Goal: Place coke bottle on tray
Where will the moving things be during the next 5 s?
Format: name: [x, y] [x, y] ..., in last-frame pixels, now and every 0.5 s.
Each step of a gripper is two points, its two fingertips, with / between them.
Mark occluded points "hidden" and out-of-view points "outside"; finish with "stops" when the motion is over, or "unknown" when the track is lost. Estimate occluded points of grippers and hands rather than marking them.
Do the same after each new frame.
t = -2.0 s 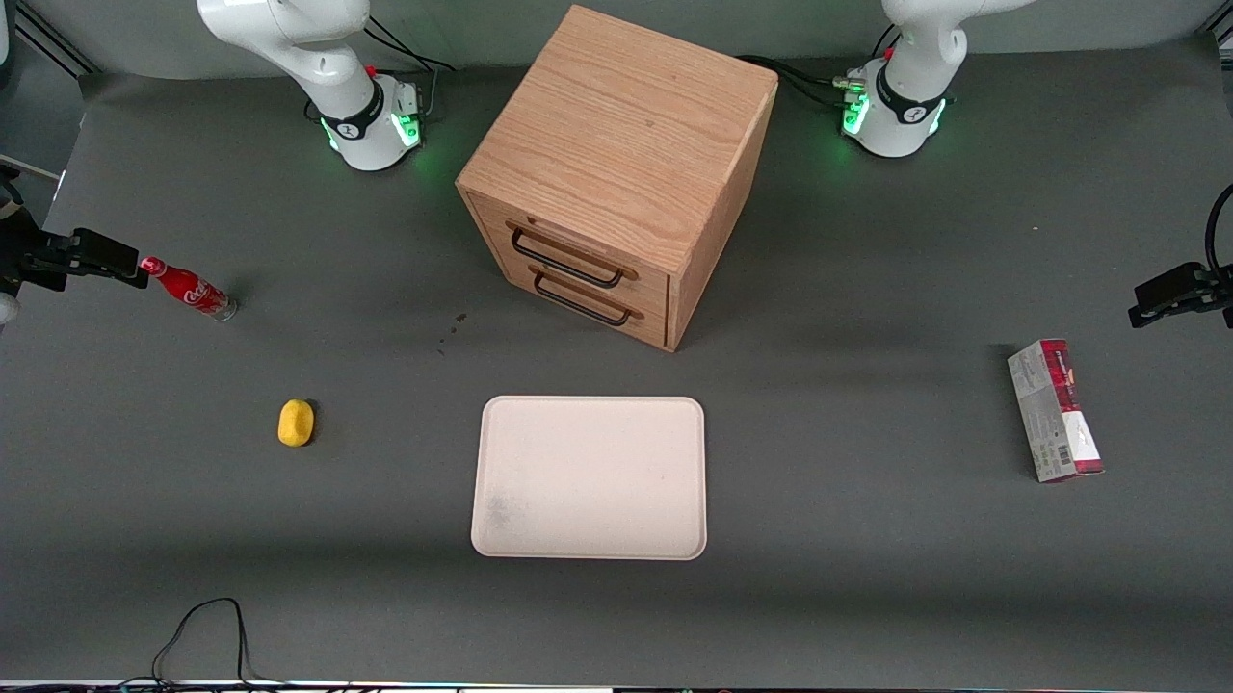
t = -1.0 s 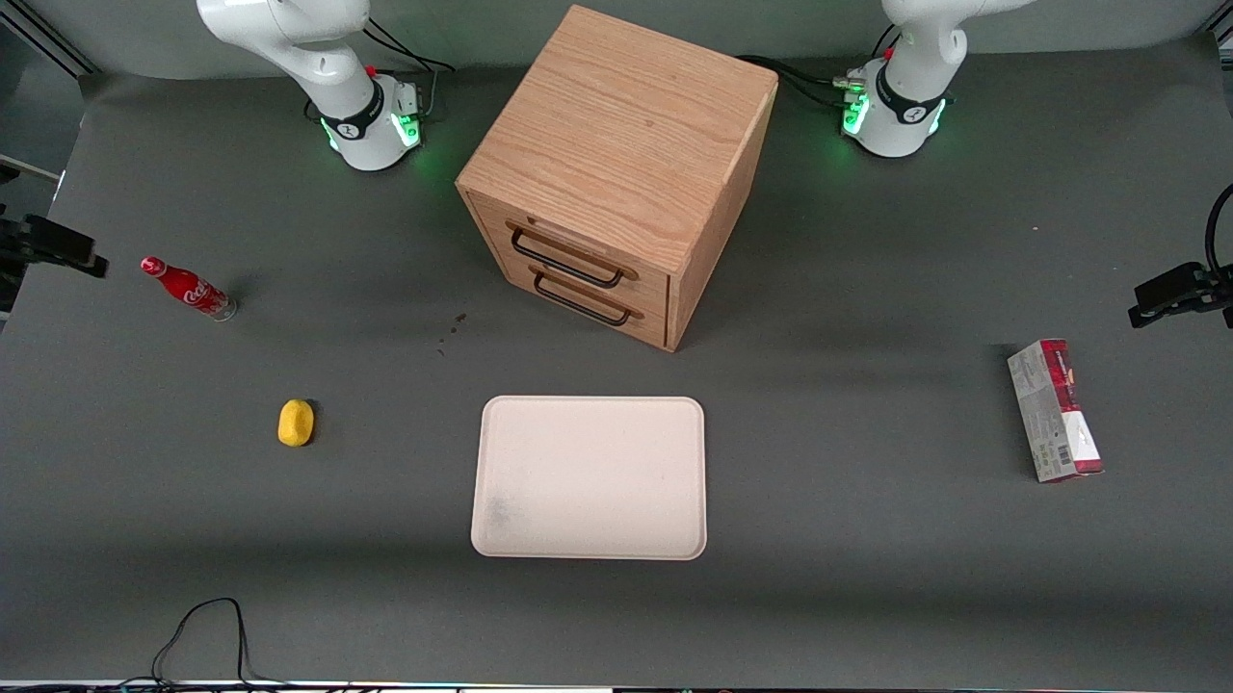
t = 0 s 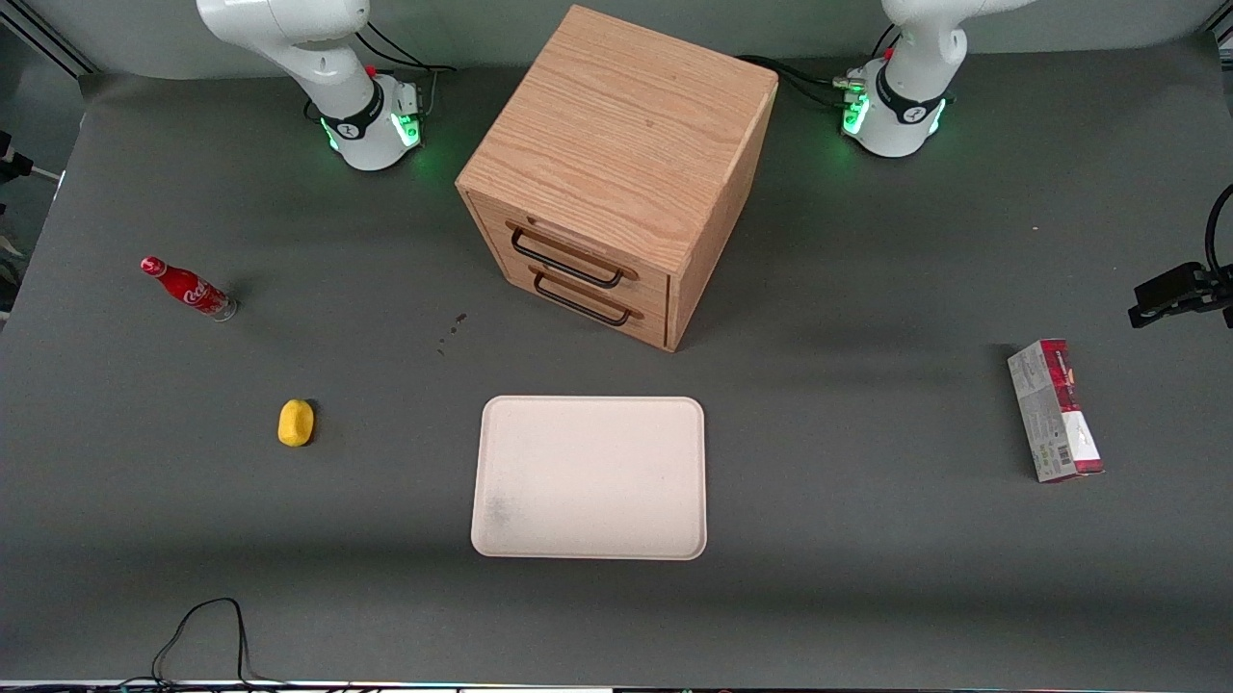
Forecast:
red coke bottle: [191, 291] [191, 291] [191, 291] [191, 291] [191, 291] [191, 291] [191, 291] [191, 291] [191, 291] [139, 293] [61, 262]
gripper: outside/[29, 171] outside/[64, 205] [67, 244]/[123, 243] [122, 263]/[173, 263] [127, 269]/[178, 268] [126, 272]/[178, 270] [134, 269]/[184, 265] [147, 271]/[179, 268] [155, 272]/[172, 270] [87, 270]/[107, 267] outside

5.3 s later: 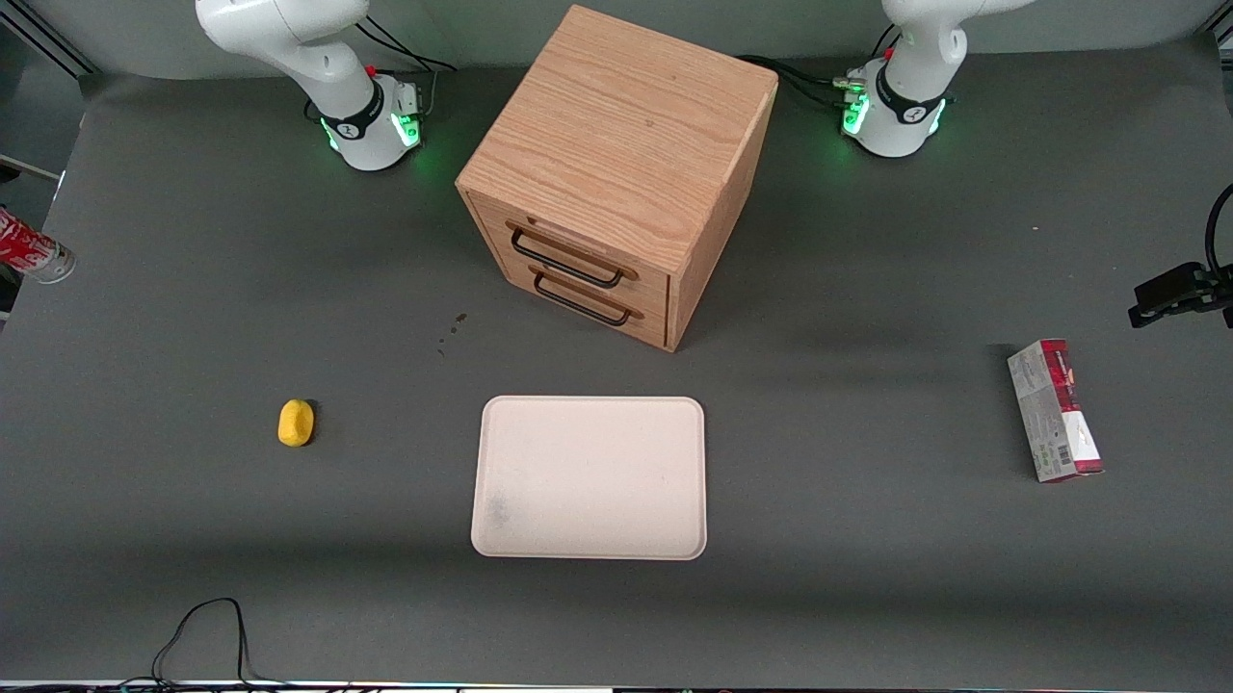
red coke bottle: [17, 244] [167, 296] [317, 347] [461, 398] [471, 430] [482, 462] [492, 491] stops
gripper: outside [46, 318]/[76, 308] [285, 382]/[310, 371] [425, 370]/[449, 359] [445, 434]/[467, 424] [464, 470]/[484, 462] [465, 481]/[484, 473] [467, 484]/[488, 476] [442, 489]/[500, 465] [358, 410]/[429, 384] [215, 342]/[295, 326]

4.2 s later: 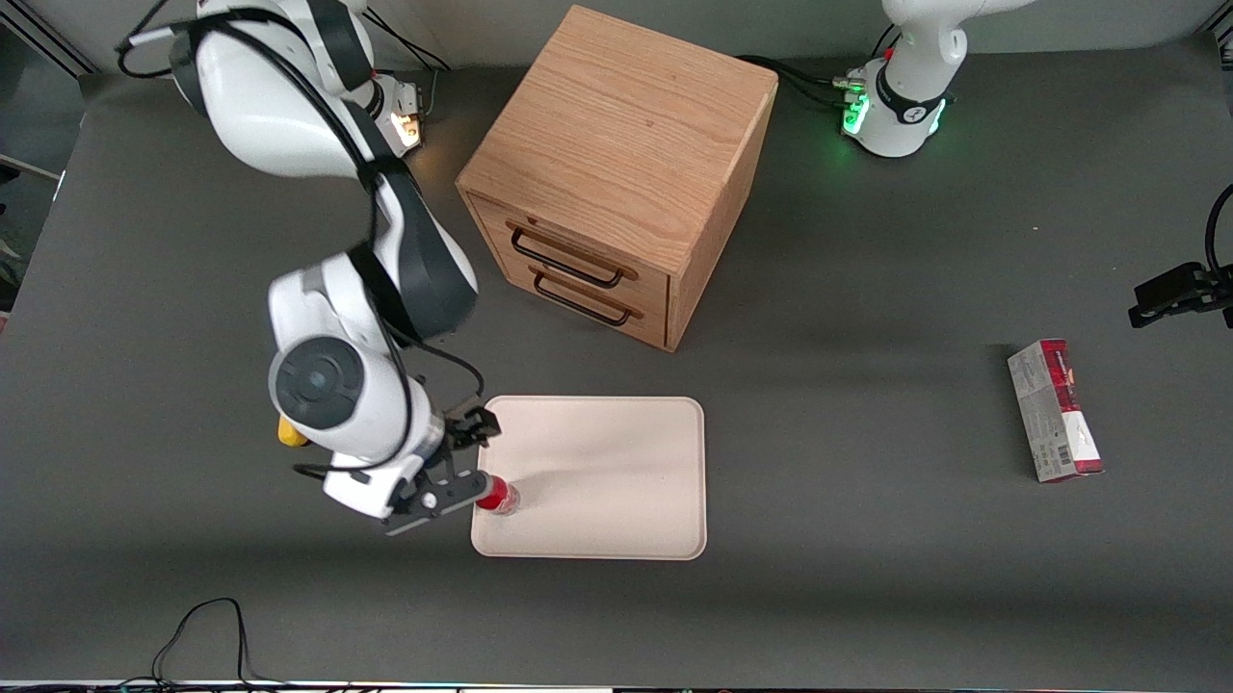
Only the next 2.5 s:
gripper: [416, 464]/[479, 438] [291, 371]/[368, 349] [148, 323]/[226, 314] [72, 290]/[147, 287] stops

